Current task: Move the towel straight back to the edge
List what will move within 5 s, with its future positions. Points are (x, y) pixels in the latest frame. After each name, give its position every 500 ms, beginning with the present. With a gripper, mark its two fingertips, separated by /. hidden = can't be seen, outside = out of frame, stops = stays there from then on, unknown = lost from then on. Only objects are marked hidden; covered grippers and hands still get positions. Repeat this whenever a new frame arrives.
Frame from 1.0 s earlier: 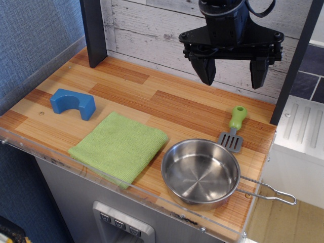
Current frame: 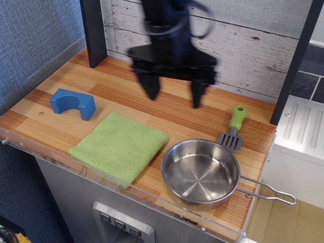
green folded towel: (119, 148) (119, 148) (119, 148) (122, 145) (126, 141) (151, 121) (181, 97) (185, 98) stops
black robot gripper: (152, 100)/(196, 107) (106, 129)/(145, 138) (92, 146)/(127, 157) (95, 148)/(128, 160) (100, 148)/(132, 158) (126, 126)/(157, 135) (158, 101)/(187, 107) (162, 102)/(191, 108) (168, 94)/(198, 101) (169, 68)/(202, 75) (170, 56)/(206, 63)

